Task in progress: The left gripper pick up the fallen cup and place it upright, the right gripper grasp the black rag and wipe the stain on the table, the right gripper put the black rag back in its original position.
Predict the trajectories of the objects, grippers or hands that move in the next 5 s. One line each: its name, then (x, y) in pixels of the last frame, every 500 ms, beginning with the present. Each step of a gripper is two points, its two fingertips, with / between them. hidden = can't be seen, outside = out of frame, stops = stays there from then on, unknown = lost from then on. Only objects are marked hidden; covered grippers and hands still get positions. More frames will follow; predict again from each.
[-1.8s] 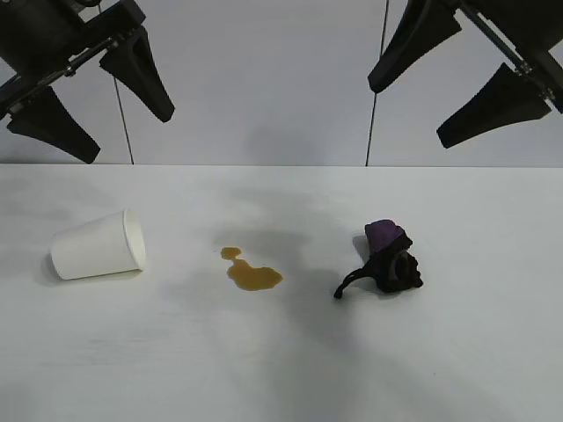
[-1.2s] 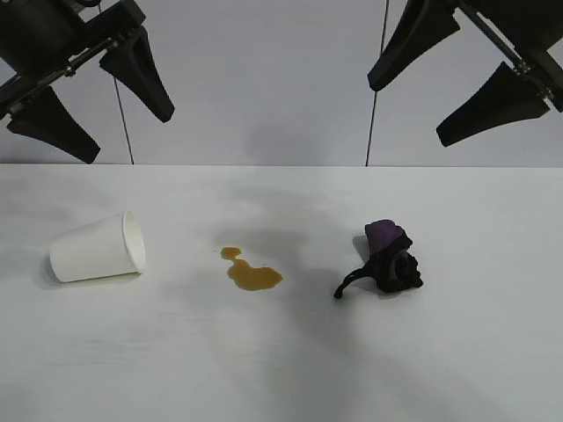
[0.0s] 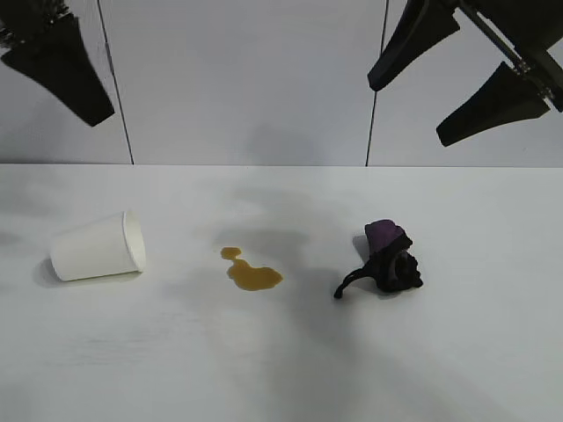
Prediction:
white paper cup: (98, 247) (98, 246) (99, 246) (99, 247) (99, 246) (99, 246) (99, 246) (99, 245) (103, 244) (120, 232) (150, 201)
robot's left gripper: (108, 110)/(110, 123) (97, 118)/(82, 141) (100, 135)/(89, 163) (96, 165)/(87, 199) (105, 222)/(98, 256) (109, 244)/(104, 279) (110, 249)/(105, 282) (109, 250)/(105, 280) (109, 252)/(106, 279) (109, 253)/(107, 277) (158, 208)/(167, 224)

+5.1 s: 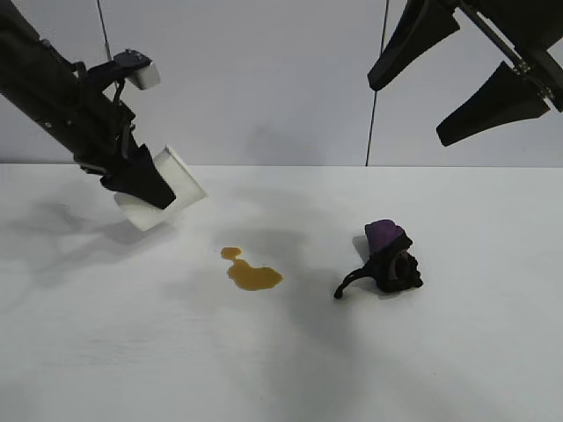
white paper cup: (159, 189) (161, 167) (162, 166) (163, 216) (141, 216) (131, 212) (133, 222) (123, 224) (116, 226) (114, 230) (102, 234)
robot's left gripper: (170, 196)/(179, 210) (198, 121)/(208, 125) (166, 171)/(176, 185) (166, 217)/(174, 236) (142, 215)/(150, 231) (133, 212)/(141, 227) (136, 228)/(143, 243) (126, 225)/(134, 240) (117, 228)/(125, 242) (116, 231)/(123, 245) (112, 234)/(120, 249)

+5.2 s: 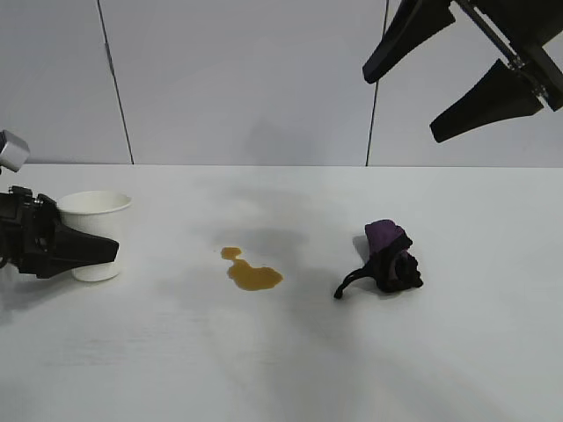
white paper cup: (95, 236) (88, 238) (83, 242) (76, 244) (75, 242) stops
robot's left gripper: (109, 237)/(119, 253) (108, 240)/(117, 255) (89, 239)/(95, 253) (84, 245)/(90, 260) (62, 222)/(72, 237) (46, 176)/(59, 191) outside outside stops
robot's right gripper: (383, 97)/(425, 134) (383, 97)/(425, 134) (383, 97)/(425, 133) (383, 96)/(425, 133) (383, 95)/(425, 131) (383, 95)/(424, 131) (382, 95)/(424, 132) (382, 97)/(424, 134) (382, 98)/(424, 135) (382, 80)/(423, 119) (383, 49)/(424, 93)

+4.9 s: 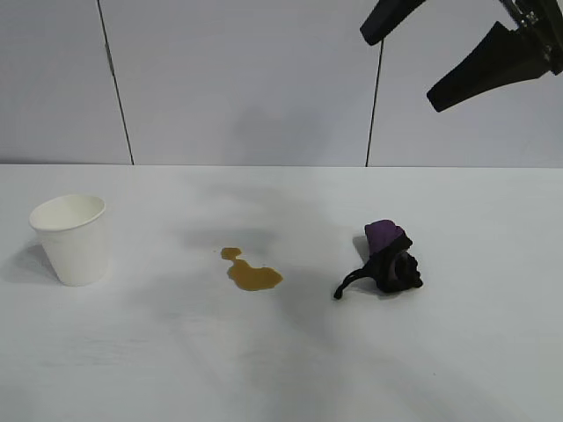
black and purple rag: (388, 260) (388, 260) (388, 260) (388, 260) (388, 260) (388, 260) (388, 260) (387, 260) (383, 244) (303, 226) (241, 207)
robot's right gripper: (382, 58)/(424, 100) (388, 3)/(430, 50) (457, 77)/(507, 98) (423, 159)/(470, 174) (379, 214)/(423, 221) (383, 237)/(427, 239) (373, 256)/(415, 259) (384, 264)/(397, 265) (387, 236)/(393, 236) (313, 210)/(318, 211) (239, 196)/(245, 197)

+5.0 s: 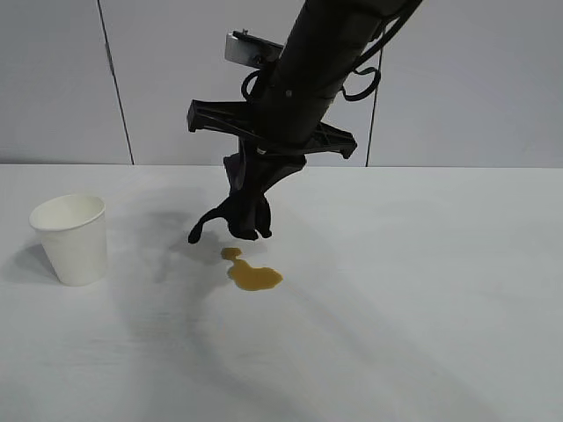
black and purple rag: (242, 203) (228, 247) (228, 278) (251, 286) (236, 277) (206, 272) (208, 271) (259, 268) (271, 266) (210, 239) (199, 252)
robot's right gripper: (241, 194)/(247, 195) (222, 253)/(228, 253) (224, 277)/(229, 277) (247, 284)/(253, 284) (241, 268)/(247, 268) (204, 263)/(209, 264) (206, 269)/(212, 270) (261, 261)/(266, 262) (282, 262)/(288, 262) (204, 224)/(210, 225) (198, 247)/(203, 248)

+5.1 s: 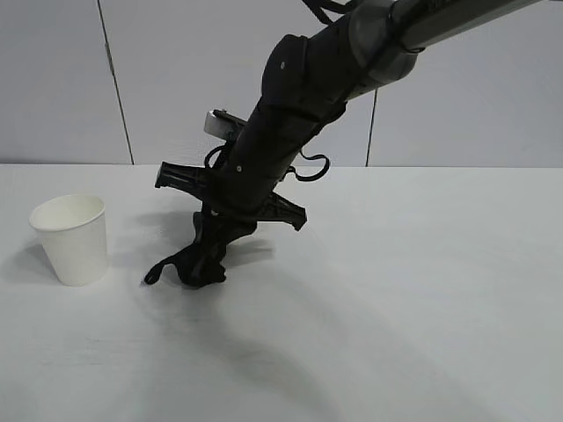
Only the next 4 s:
black and purple rag: (200, 256) (237, 263) (262, 262) (282, 261) stops
robot's right gripper: (199, 248)/(204, 249) (258, 239)/(264, 239) (303, 245)/(308, 245) (280, 252)/(285, 253) (258, 246)/(304, 251) (312, 43)/(369, 51) outside stops

